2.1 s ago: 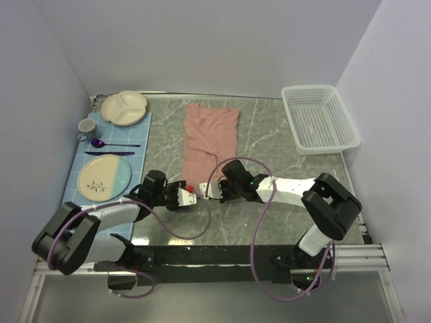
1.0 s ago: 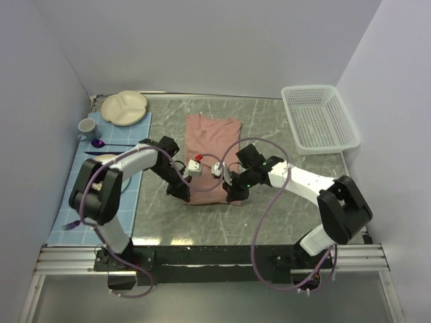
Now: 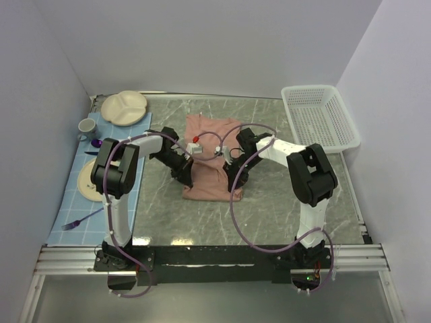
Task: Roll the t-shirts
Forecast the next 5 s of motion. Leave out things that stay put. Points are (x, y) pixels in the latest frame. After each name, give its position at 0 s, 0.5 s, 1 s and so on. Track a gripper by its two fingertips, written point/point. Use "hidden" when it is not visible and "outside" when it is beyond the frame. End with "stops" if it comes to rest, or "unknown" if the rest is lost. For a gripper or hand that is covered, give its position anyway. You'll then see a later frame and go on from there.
robot's left gripper: (192, 186)/(192, 186) (187, 184)/(188, 184) (187, 182)/(187, 183) (186, 182)/(186, 182) (186, 183)/(187, 183) (186, 183)/(187, 183) (186, 183)/(187, 183) (186, 182)/(186, 182) (175, 164)/(180, 168) (171, 188)/(175, 205) (184, 180)/(186, 195)
robot's right gripper: (230, 191)/(230, 190) (226, 191)/(226, 190) (224, 192)/(224, 192) (233, 181)/(237, 179) (234, 200)/(236, 185) (228, 203)/(227, 187) (228, 202)/(226, 189) (228, 200)/(225, 188) (227, 193)/(227, 192) stops

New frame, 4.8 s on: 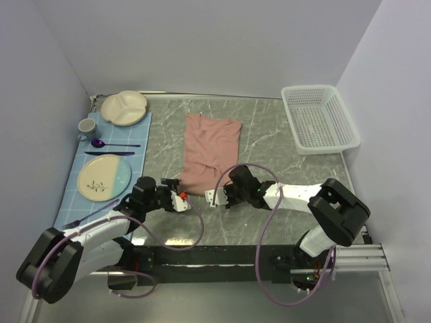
robot's left gripper: (180, 180)/(183, 197) (185, 185)/(186, 199) (190, 182)/(190, 184) (192, 190)/(192, 191) (191, 188)/(191, 189) (193, 183)/(193, 184) (194, 183)/(194, 184) (194, 183)/(194, 184) (194, 184)/(194, 184) (194, 183)/(194, 184) (179, 168)/(183, 173)
robot's right gripper: (227, 193)/(227, 192) (227, 193)/(227, 192) (228, 192)/(228, 190) (232, 194)/(232, 192) (232, 193)/(232, 192) (234, 188)/(234, 187) (243, 182)/(248, 178) (237, 201)/(238, 183) (234, 200)/(232, 186) (233, 196)/(230, 186) (232, 190)/(231, 189)

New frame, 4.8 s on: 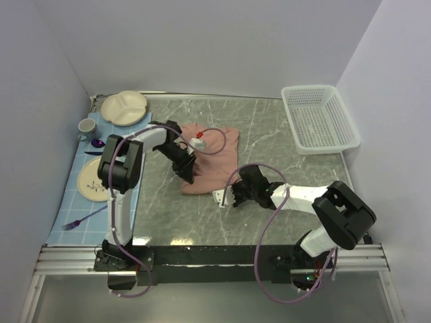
pink t-shirt: (211, 159) (210, 159) (210, 159) (210, 159) (211, 161) (214, 168) stops
robot's left gripper: (191, 179)/(193, 182) (187, 177)/(190, 190) (191, 181)/(193, 194) (192, 186)/(193, 196) (194, 187)/(194, 188) (193, 190)/(193, 191) (195, 184)/(195, 184) stops
robot's right gripper: (231, 190)/(231, 188) (232, 190)/(231, 189) (232, 190)/(231, 189) (231, 190)/(231, 188) (231, 189)/(231, 188) (232, 198)/(232, 197) (236, 191)/(236, 190) (242, 179)/(244, 174) (242, 208)/(243, 191) (236, 200)/(235, 185) (234, 203)/(232, 190)

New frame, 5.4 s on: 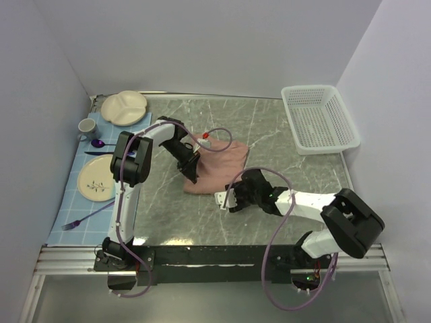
pink t-shirt: (216, 166) (214, 164) (214, 164) (215, 164) (216, 163) (218, 165) (217, 179) (218, 186) stops
robot's left gripper: (196, 182)/(196, 183) (176, 158)/(180, 165) (178, 186)/(180, 202) (186, 174)/(187, 188) (189, 185)/(189, 193) (192, 174)/(192, 176) (192, 193)/(191, 194) (195, 192)/(195, 193) stops
robot's right gripper: (234, 198)/(232, 187) (231, 189)/(231, 188) (230, 190)/(230, 189) (230, 190)/(230, 189) (230, 189)/(230, 188) (230, 193)/(230, 192) (233, 207)/(233, 206) (236, 202)/(236, 202) (243, 192)/(246, 187) (245, 222)/(246, 198) (239, 214)/(238, 199)

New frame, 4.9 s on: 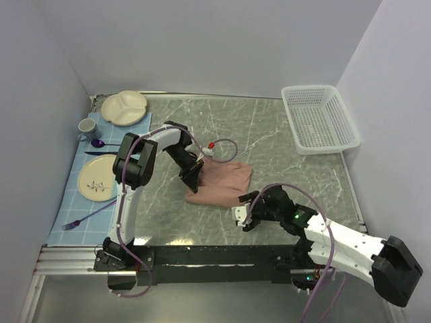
robot's left gripper: (198, 192)/(198, 192) (198, 192)/(198, 192) (198, 192)/(198, 192) (199, 191)/(199, 192) (198, 191)/(198, 192) (189, 183)/(189, 195) (191, 193)/(192, 205) (193, 195)/(193, 207) (199, 194)/(199, 199) stops
robot's right gripper: (240, 215)/(238, 198) (241, 217)/(238, 202) (243, 218)/(240, 202) (243, 215)/(241, 199) (240, 204)/(240, 202) (240, 204)/(240, 203) (240, 204)/(240, 203) (239, 204)/(239, 203) (240, 203)/(240, 203) (241, 208)/(241, 207) (244, 204)/(244, 204)

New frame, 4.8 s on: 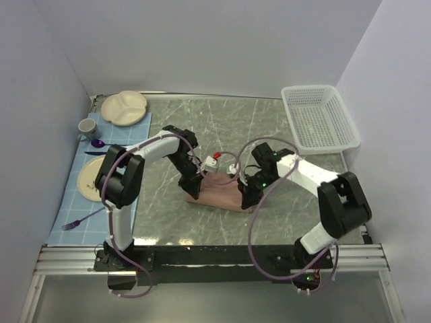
pink t-shirt: (222, 191) (220, 186) (218, 183) (214, 184) (212, 184) (211, 184) (210, 184) (209, 183) (209, 182) (207, 181) (204, 179)
robot's left gripper: (198, 197)/(197, 198) (200, 189)/(200, 190) (198, 186)/(198, 186) (194, 187)/(194, 187) (191, 190)/(191, 191) (190, 191)/(191, 191) (191, 191)/(191, 191) (191, 191)/(191, 191) (191, 191)/(191, 191) (191, 191)/(191, 191) (181, 171)/(183, 176)
robot's right gripper: (242, 208)/(242, 207) (244, 200)/(244, 199) (242, 189)/(242, 188) (238, 186)/(238, 186) (237, 181)/(238, 177) (243, 197)/(245, 174) (237, 196)/(234, 178) (237, 202)/(231, 186) (236, 195)/(230, 180) (233, 185)/(229, 176) (234, 177)/(233, 174)

